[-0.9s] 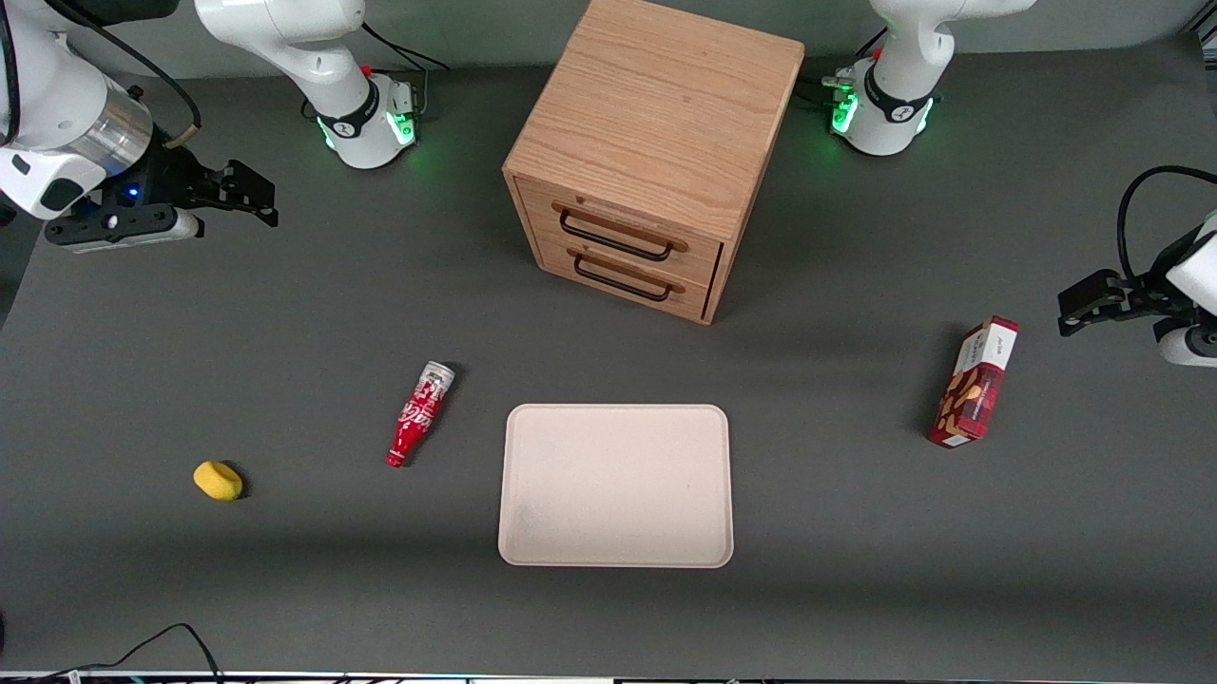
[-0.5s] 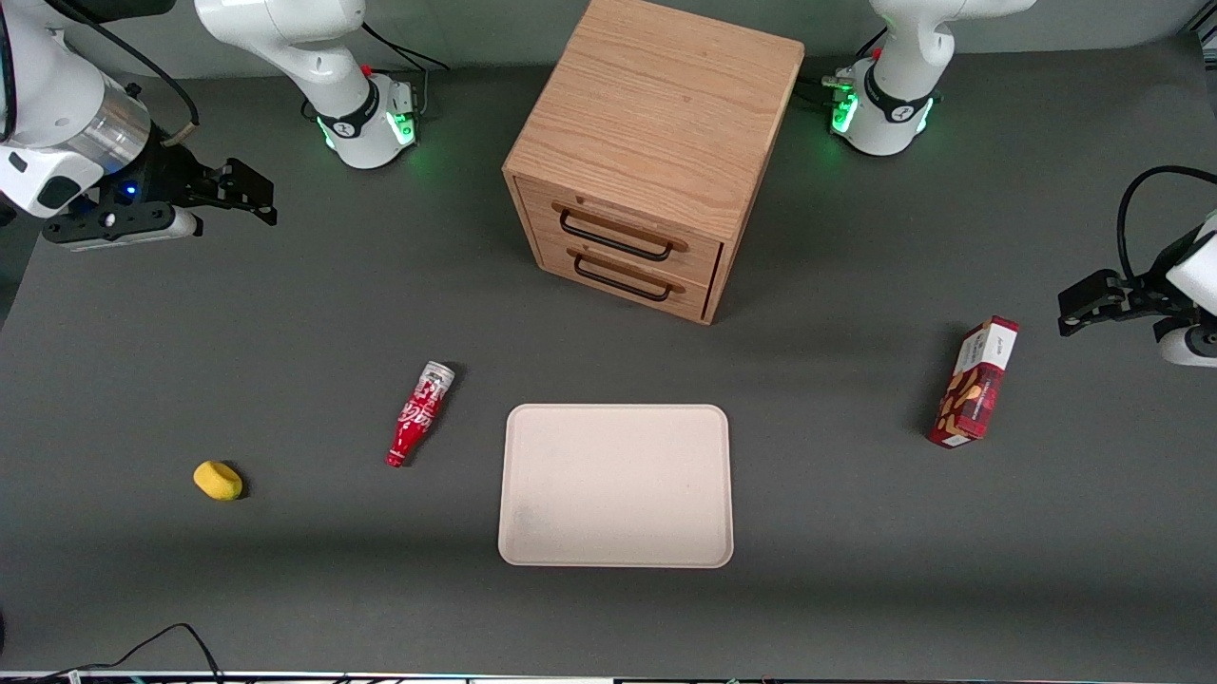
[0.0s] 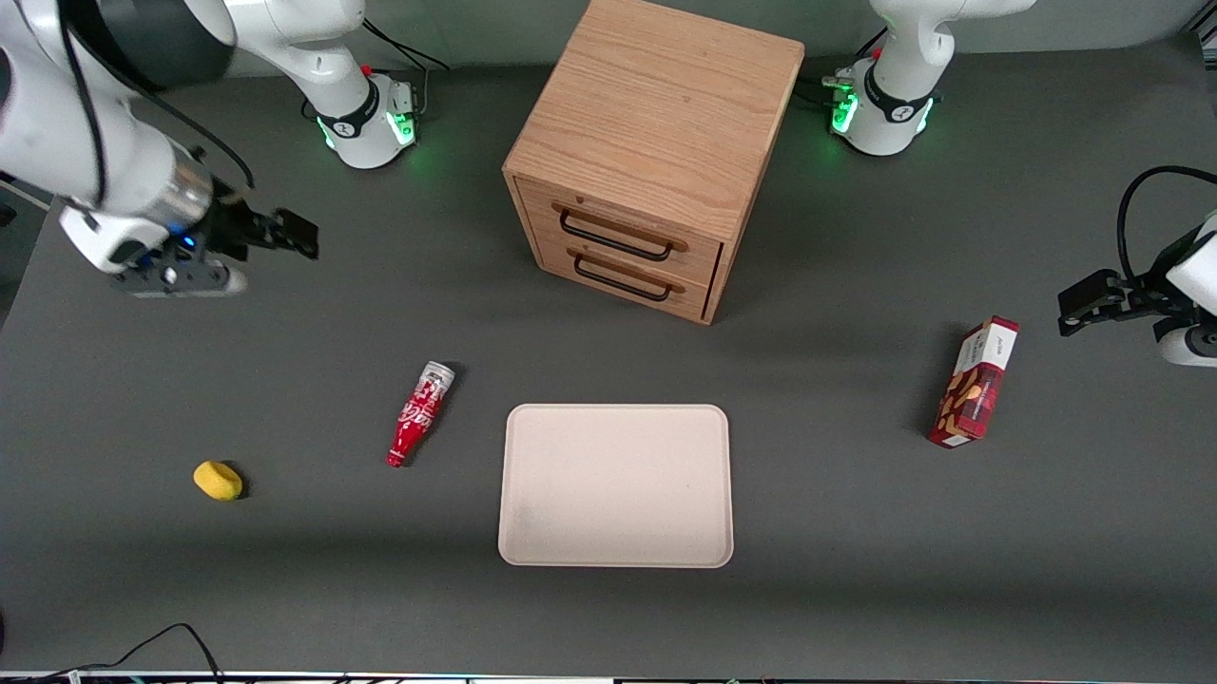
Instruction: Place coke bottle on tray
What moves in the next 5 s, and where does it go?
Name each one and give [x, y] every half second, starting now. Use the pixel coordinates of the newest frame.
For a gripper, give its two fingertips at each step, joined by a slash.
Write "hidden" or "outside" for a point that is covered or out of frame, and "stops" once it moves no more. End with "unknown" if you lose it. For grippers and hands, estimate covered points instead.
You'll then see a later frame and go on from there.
red coke bottle: [422, 412] [422, 412] [422, 412] [422, 412] [418, 408] [412, 402] [368, 360] [304, 309] [340, 339] [469, 417] [511, 451]
gripper: [248, 254]/[313, 253] [343, 351]/[399, 362] [385, 395]/[432, 413] [399, 403]/[443, 424] [406, 406]/[439, 422] [405, 404]/[430, 417] [362, 356]/[393, 369] [262, 294]/[301, 300] [318, 339]/[358, 339] [466, 420]/[500, 419] [506, 454]/[537, 456]

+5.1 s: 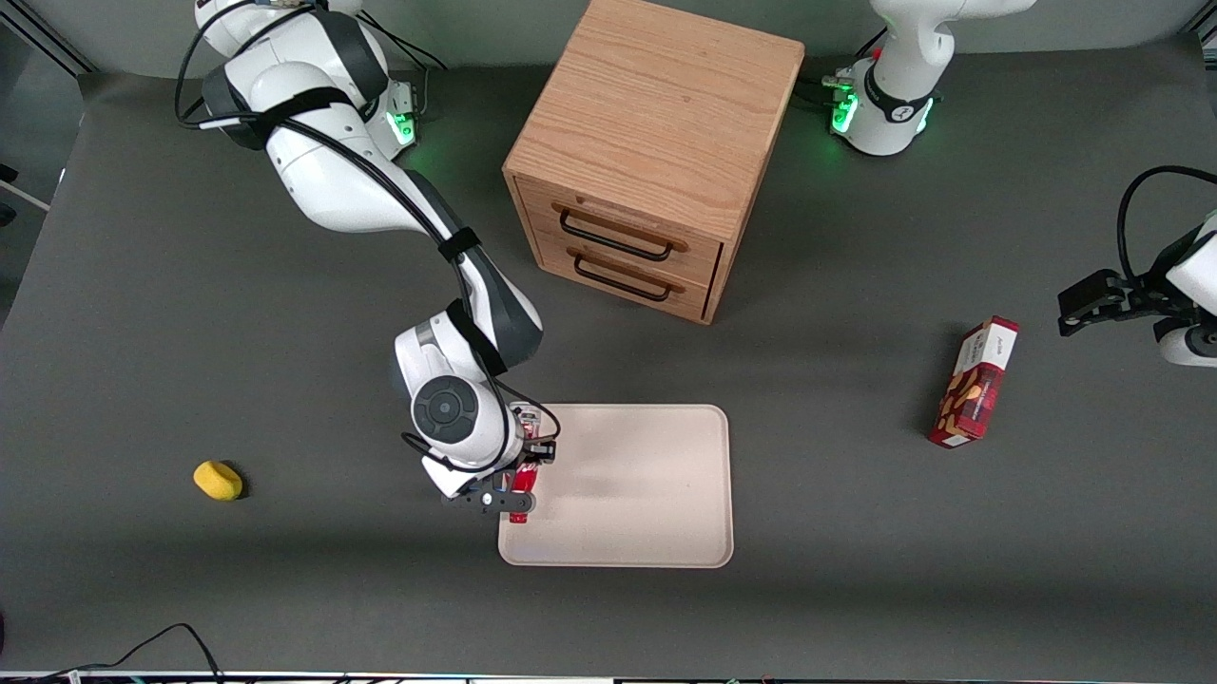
gripper: [507, 457]/[538, 459] [507, 469]/[537, 470] [509, 473]/[539, 474] [498, 473]/[549, 475] [497, 473]/[549, 476] [497, 473]/[549, 476] [497, 476]/[549, 478] [483, 453]/[537, 456] [381, 374]/[441, 376] [228, 276]/[297, 273] [169, 239]/[237, 236]

